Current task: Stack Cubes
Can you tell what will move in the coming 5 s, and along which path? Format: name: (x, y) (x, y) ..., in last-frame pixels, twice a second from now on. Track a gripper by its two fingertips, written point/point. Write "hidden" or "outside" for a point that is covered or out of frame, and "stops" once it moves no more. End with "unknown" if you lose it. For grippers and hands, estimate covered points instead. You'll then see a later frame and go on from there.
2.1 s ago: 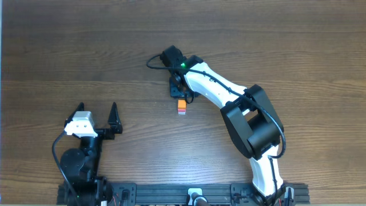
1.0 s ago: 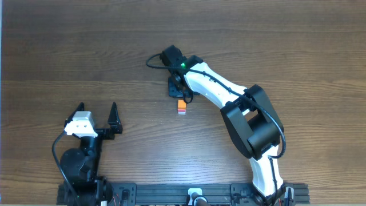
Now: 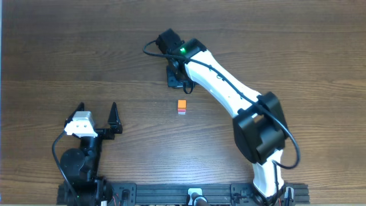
robot's right gripper: (181, 83)/(185, 83) (178, 93)/(183, 92) (179, 100)/(184, 100) (181, 101)/(185, 101) (180, 100)/(185, 100) (180, 100)/(184, 100) (180, 100)/(185, 100) (181, 101)/(186, 100) (181, 101)/(186, 100) (179, 101)/(188, 100) (173, 102)/(193, 101)

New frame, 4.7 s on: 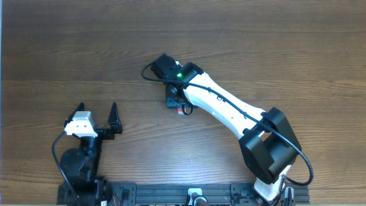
robot's right gripper: (177, 101)/(190, 101) (170, 102)/(196, 101) (167, 98)/(195, 96) (173, 73)/(199, 70) (171, 81)/(193, 78) (174, 80)/(191, 77) (178, 79)/(187, 77) (181, 78)/(184, 78) (182, 74)/(185, 74) (181, 65)/(185, 64) (180, 93)/(184, 93)

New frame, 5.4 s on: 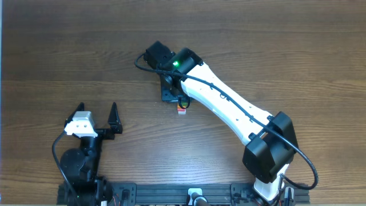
robot's right gripper: (178, 97)/(182, 96) (178, 99)/(182, 98) (180, 99)/(184, 98) (182, 100)/(186, 100) (181, 99)/(185, 99) (180, 98)/(185, 98) (173, 99)/(193, 98) (178, 64)/(205, 62) (240, 39)/(269, 39) (251, 73)/(282, 73) (255, 91)/(287, 91)

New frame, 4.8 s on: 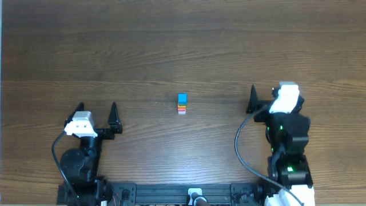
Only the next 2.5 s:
robot's right gripper: (254, 87)/(285, 87) (253, 98)/(287, 95) (251, 102)/(284, 99) (248, 105)/(280, 102) stops

